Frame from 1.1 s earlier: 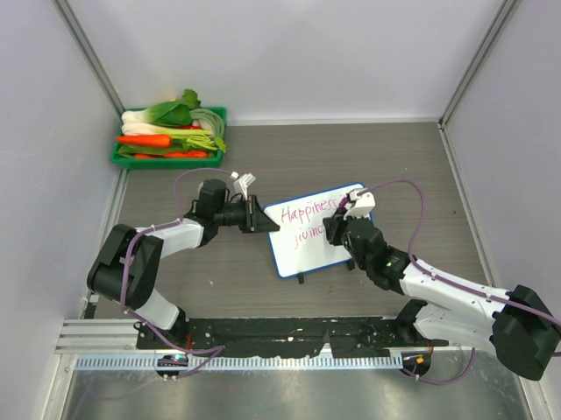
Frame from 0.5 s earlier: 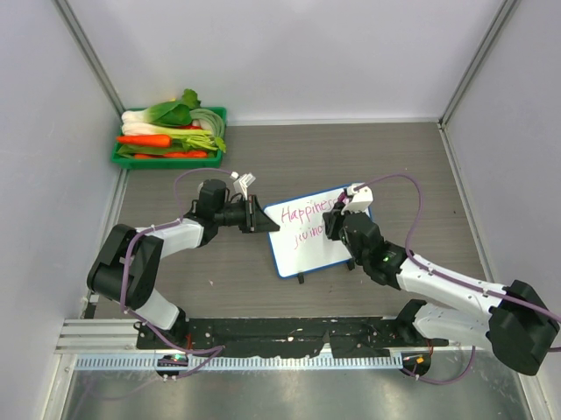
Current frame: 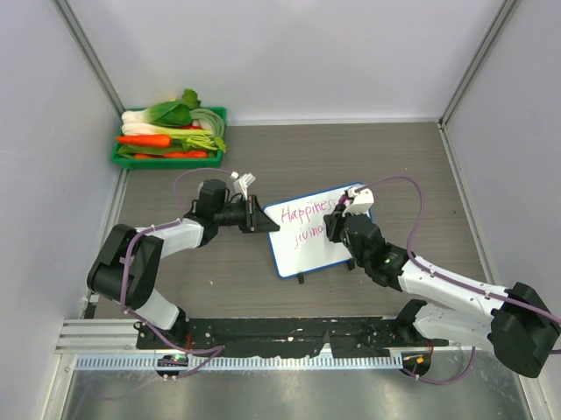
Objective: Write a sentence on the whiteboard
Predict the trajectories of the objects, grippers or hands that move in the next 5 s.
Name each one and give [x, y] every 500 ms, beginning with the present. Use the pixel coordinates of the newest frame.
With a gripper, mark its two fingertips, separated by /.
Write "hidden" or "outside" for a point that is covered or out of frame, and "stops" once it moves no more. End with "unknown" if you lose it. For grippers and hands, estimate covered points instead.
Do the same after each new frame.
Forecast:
white marker with magenta cap: [335, 213] [335, 219] [334, 223] [329, 223] [337, 209] [343, 207] [345, 213] [344, 215] [344, 215] [346, 213] [346, 210]
robot's right gripper: [327, 217]/[331, 216] [327, 223]/[332, 223] [328, 230]/[332, 229] [322, 229]/[327, 229] [326, 216]/[331, 216] [332, 213]/[337, 213] [335, 219]/[339, 219] [335, 221]/[339, 221] [336, 220]/[340, 220] [337, 219]/[341, 219] [336, 215]/[340, 215]

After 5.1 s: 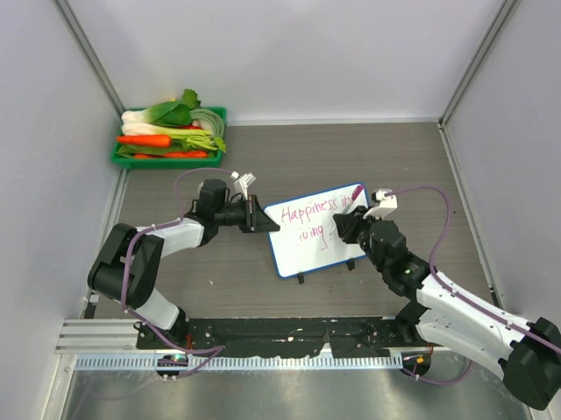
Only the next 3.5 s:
white marker with magenta cap: [346, 210] [345, 210] [348, 218] [357, 235] [361, 260] [361, 286] [361, 291] [361, 291]
robot's left gripper: [277, 228]/[278, 228] [265, 230]/[279, 231] [256, 230]/[274, 232] [245, 224]/[266, 227] [238, 219]/[260, 222] [236, 220]/[257, 221] [230, 204]/[253, 201] [217, 197]/[245, 194]
robot's right gripper: [336, 215]/[340, 216] [334, 215]/[338, 215] [335, 221]/[339, 221] [346, 241]/[349, 241] [351, 268]/[354, 269] [344, 265]/[364, 276] [338, 242]/[360, 250] [334, 210]/[364, 212]

